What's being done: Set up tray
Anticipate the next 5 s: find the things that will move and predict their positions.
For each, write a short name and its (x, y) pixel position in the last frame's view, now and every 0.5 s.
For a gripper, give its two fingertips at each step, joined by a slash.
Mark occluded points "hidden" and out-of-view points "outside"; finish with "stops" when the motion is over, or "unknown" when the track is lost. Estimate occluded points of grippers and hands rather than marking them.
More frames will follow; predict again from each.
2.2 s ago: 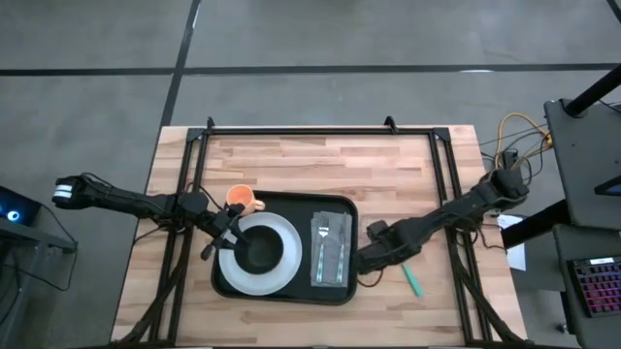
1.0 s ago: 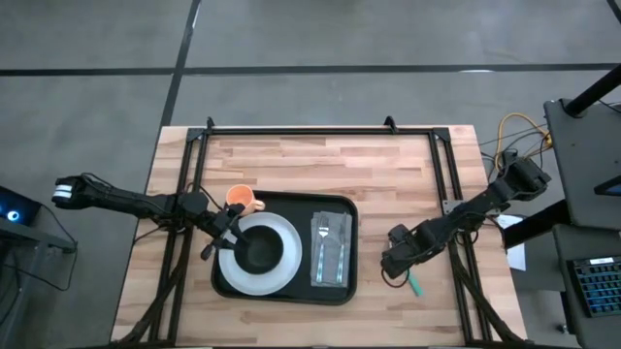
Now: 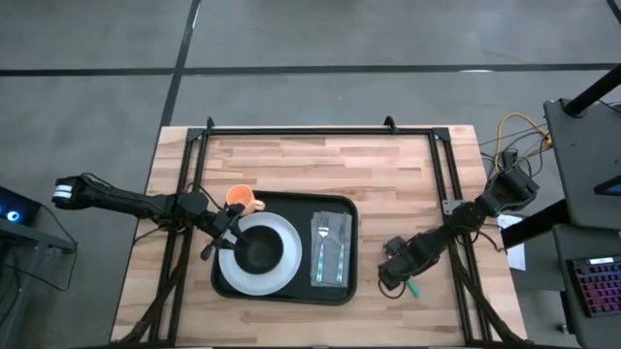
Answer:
spoon with teal handle: (405, 269) (400, 269) (381, 266) (359, 258) (336, 247) (333, 247) stops
robot's right gripper: (402, 275)/(404, 274) (397, 276)/(399, 275) (382, 274)/(384, 275) (351, 263)/(353, 263) (332, 252)/(334, 252) (328, 252)/(330, 253) (330, 252)/(331, 252) (330, 251)/(332, 252) (327, 249)/(334, 250) (327, 245)/(334, 246) (329, 237)/(334, 236)

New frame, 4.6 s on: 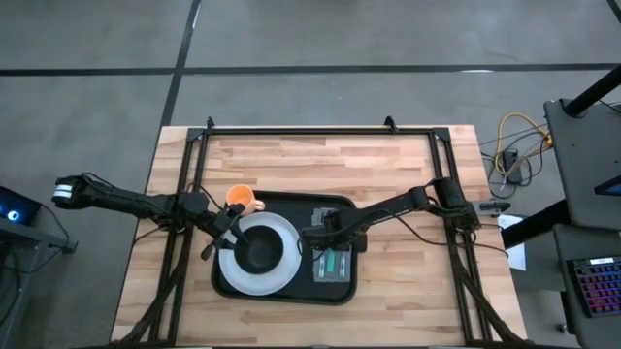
robot's right gripper: (327, 245)/(334, 246) (324, 237)/(329, 237) (298, 223)/(302, 219) (292, 222)/(293, 217) (318, 201)/(318, 196) (341, 190)/(341, 185) (356, 208)/(355, 203) (373, 205)/(373, 200) (384, 200)/(384, 195) (388, 197)/(388, 193) (386, 195)/(386, 191)

